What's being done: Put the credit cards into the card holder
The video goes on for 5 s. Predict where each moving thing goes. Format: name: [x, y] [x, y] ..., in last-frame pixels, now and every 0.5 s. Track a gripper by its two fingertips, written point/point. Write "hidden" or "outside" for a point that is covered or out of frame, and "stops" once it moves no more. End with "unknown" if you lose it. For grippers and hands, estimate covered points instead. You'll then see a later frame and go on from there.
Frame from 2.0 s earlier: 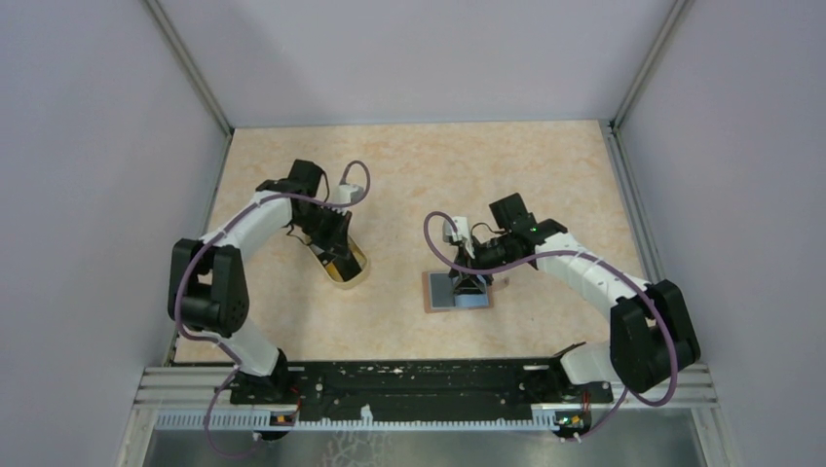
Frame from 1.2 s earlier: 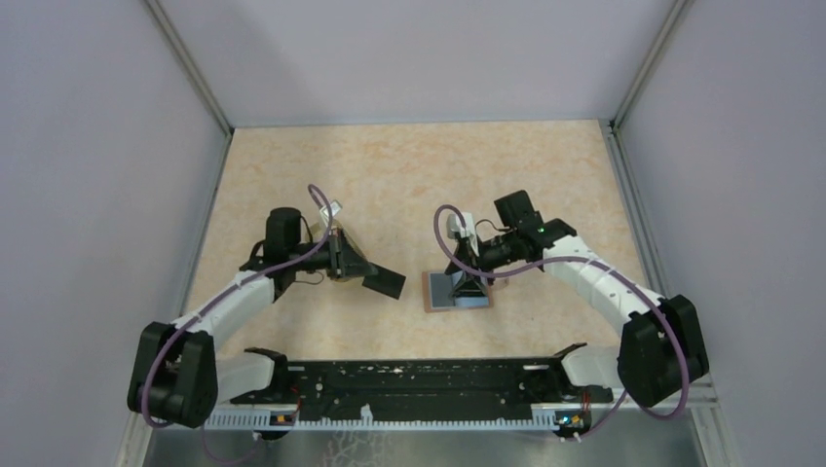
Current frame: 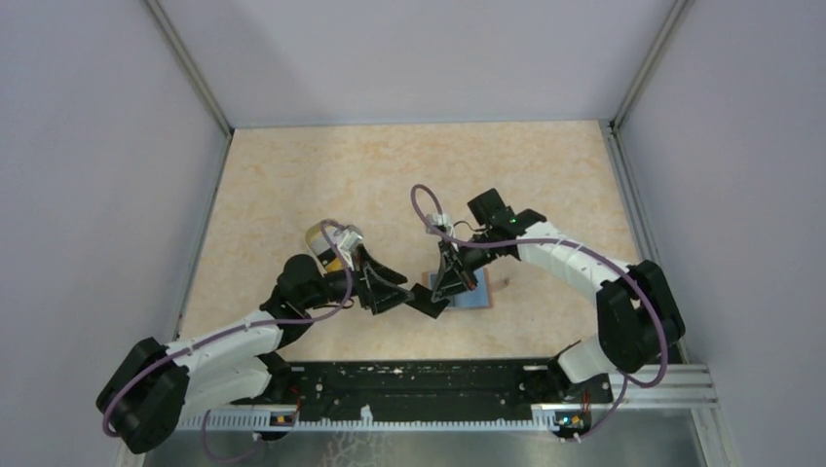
black credit card: [427, 302] [437, 270] [434, 265] [433, 267] [433, 270] [443, 285] [444, 290] [456, 277] [466, 274] [469, 280] [469, 285]
robot's left gripper: [407, 279]/[414, 294] [391, 273]/[395, 294] [420, 284]/[424, 297] [434, 283]/[438, 293] [438, 286]/[438, 286] [443, 301]/[443, 301] [439, 309]/[439, 309] [421, 287]/[434, 308] [404, 295]/[422, 300] [408, 288]/[426, 287] [414, 290]/[428, 286]
robot's right gripper: [431, 297]/[431, 297] [443, 269]/[443, 269] [440, 263]/[440, 263] [439, 264]/[439, 264] [438, 275]/[436, 268] [448, 280]/[445, 264] [445, 286]/[443, 278] [451, 269]/[451, 269] [470, 263]/[470, 263] [472, 272]/[472, 272] [471, 277]/[471, 277]

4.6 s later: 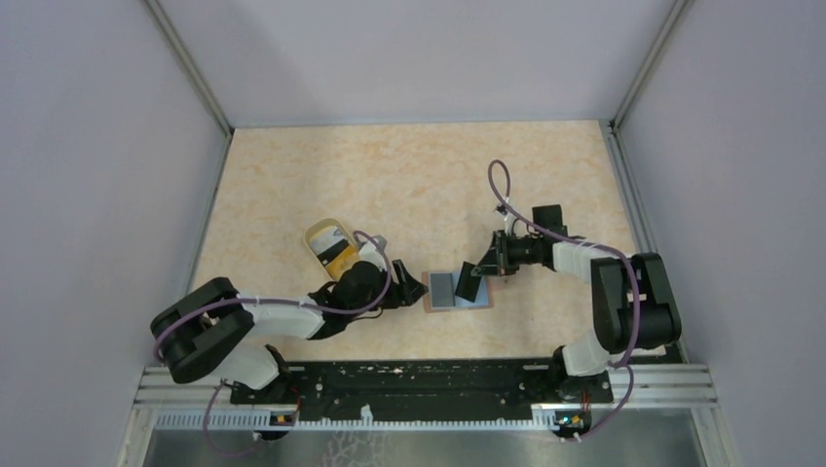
black credit card: [469, 281] [469, 285] [470, 281] [470, 283] [466, 291] [463, 297] [462, 298] [461, 298] [460, 297] hidden hidden
robot's left gripper: [408, 289]/[426, 287] [415, 289]/[429, 286] [419, 289]/[432, 286] [422, 288]/[434, 286] [425, 287]/[434, 285] [425, 287]/[435, 285] [426, 286]/[436, 284] [426, 286]/[436, 285] [421, 285]/[436, 284] [459, 296]/[470, 300] [476, 301]/[479, 302]
robot's right gripper: [472, 272]/[472, 272] [472, 276]/[472, 276] [475, 271]/[475, 271] [474, 274]/[474, 274] [471, 284]/[471, 284] [467, 289]/[467, 289] [467, 290]/[467, 290] [465, 289]/[465, 289] stops

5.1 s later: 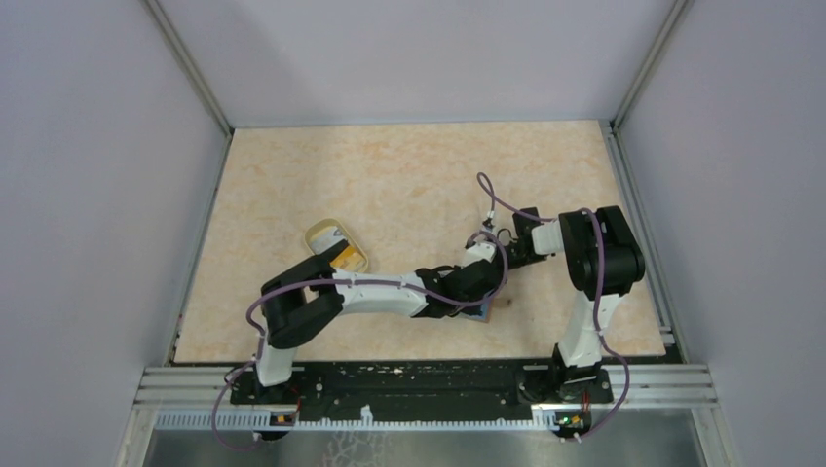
robot's left gripper: [476, 299]/[479, 300] [473, 290]/[479, 292] [462, 289]/[474, 292] [454, 285]/[471, 290] [447, 285]/[466, 291] [436, 279]/[456, 288] [406, 277]/[410, 278] [407, 287]/[409, 288] [417, 292]/[420, 292] [416, 291]/[422, 293] [356, 252]/[387, 258]
robot's right gripper: [461, 286]/[462, 287] [460, 285]/[462, 287] [459, 282]/[462, 286] [459, 280]/[463, 283] [470, 269]/[475, 271] [482, 242]/[486, 239] [461, 299]/[461, 299] [453, 328]/[453, 328] [459, 318]/[459, 318] [465, 303]/[464, 299] [438, 282]/[435, 268]

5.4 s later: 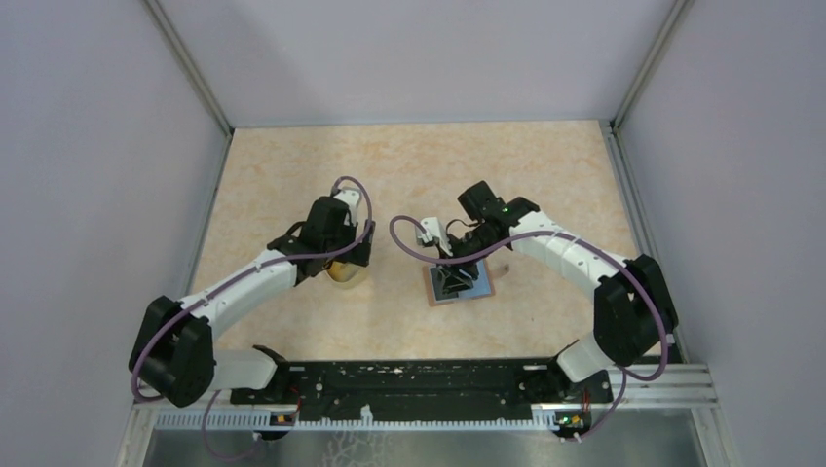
yellow credit card: [342, 266] [342, 266] [343, 266] [346, 264] [347, 265] [357, 263] [371, 260] [372, 260] [375, 259] [388, 259] [390, 259]
beige oval tray: [338, 257] [338, 257] [339, 256] [341, 255] [341, 256] [350, 255] [362, 252] [363, 252] [364, 252] [376, 252] [378, 252]
robot's left gripper: [335, 243]/[368, 251] [332, 247]/[349, 251] [344, 248]/[370, 254] [351, 235]/[372, 238] [358, 258]/[358, 258] [382, 262]/[382, 262] [375, 240]/[390, 241] [361, 249]/[382, 251] [371, 254]/[383, 255] [385, 251]/[393, 252] [398, 251]/[402, 251]

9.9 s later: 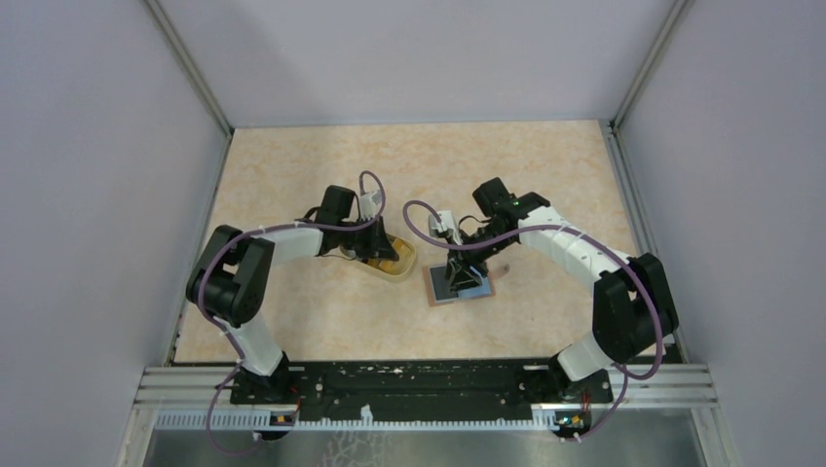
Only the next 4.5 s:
yellow credit card: [390, 255] [390, 254] [386, 252] [380, 244] [383, 255] [405, 281] [426, 293] [429, 290] [430, 282] [433, 285]
robot's left gripper: [398, 258]/[398, 258] [396, 255]/[397, 255] [391, 253]/[392, 253] [384, 246]/[384, 246] [374, 235]/[374, 235] [408, 289]/[408, 289] [419, 290]/[419, 290] [419, 287]/[422, 296] [404, 280]/[411, 306] [404, 283]/[409, 313]
robot's right gripper: [447, 291]/[445, 279] [447, 291]/[445, 279] [447, 291]/[445, 279] [447, 291]/[445, 279] [447, 290]/[444, 277] [442, 284]/[436, 259] [439, 305]/[435, 287] [436, 300]/[436, 300] [442, 283]/[442, 283] [445, 286]/[445, 286]

